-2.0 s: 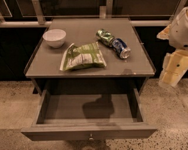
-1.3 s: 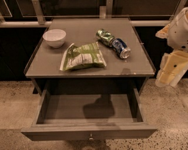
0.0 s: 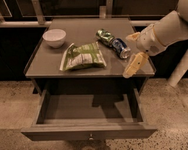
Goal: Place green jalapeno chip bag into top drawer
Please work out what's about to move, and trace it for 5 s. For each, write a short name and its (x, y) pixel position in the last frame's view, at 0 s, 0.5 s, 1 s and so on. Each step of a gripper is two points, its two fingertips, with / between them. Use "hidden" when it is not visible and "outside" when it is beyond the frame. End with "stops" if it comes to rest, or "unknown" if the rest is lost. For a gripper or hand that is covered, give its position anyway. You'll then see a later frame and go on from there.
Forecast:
robot gripper: (126, 76)/(127, 38) (125, 78)/(129, 43) (119, 77)/(123, 44) (113, 72)/(116, 40) (108, 66)/(111, 35) (105, 66)/(108, 37) (100, 71)/(104, 45) (98, 72)/(101, 48) (96, 71)/(100, 50) (95, 69)/(99, 51) (95, 69)/(99, 52)

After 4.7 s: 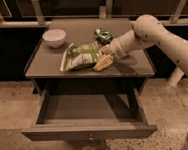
green jalapeno chip bag: (82, 57) (82, 57) (82, 57) (82, 58) (84, 63) (88, 72) (90, 83) (92, 91) (92, 96) (94, 101) (98, 106)
robot gripper: (95, 69)/(99, 51) (95, 68)/(99, 52) (95, 64)/(98, 52) (96, 58)/(98, 52) (100, 60)/(101, 55) (104, 67)/(105, 62) (106, 77)/(108, 72) (108, 87)/(110, 81) (108, 93)/(110, 88) (109, 98)/(111, 94) (111, 102)/(113, 98)

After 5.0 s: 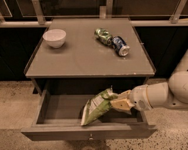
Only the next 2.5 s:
green jalapeno chip bag: (98, 106) (99, 106) (100, 105) (101, 104) (102, 104) (104, 103)
robot gripper: (111, 102)/(113, 98) (111, 101)/(113, 97) (112, 99)/(113, 96) (112, 99)/(114, 96) (111, 101)/(114, 94) (110, 104)/(115, 92)

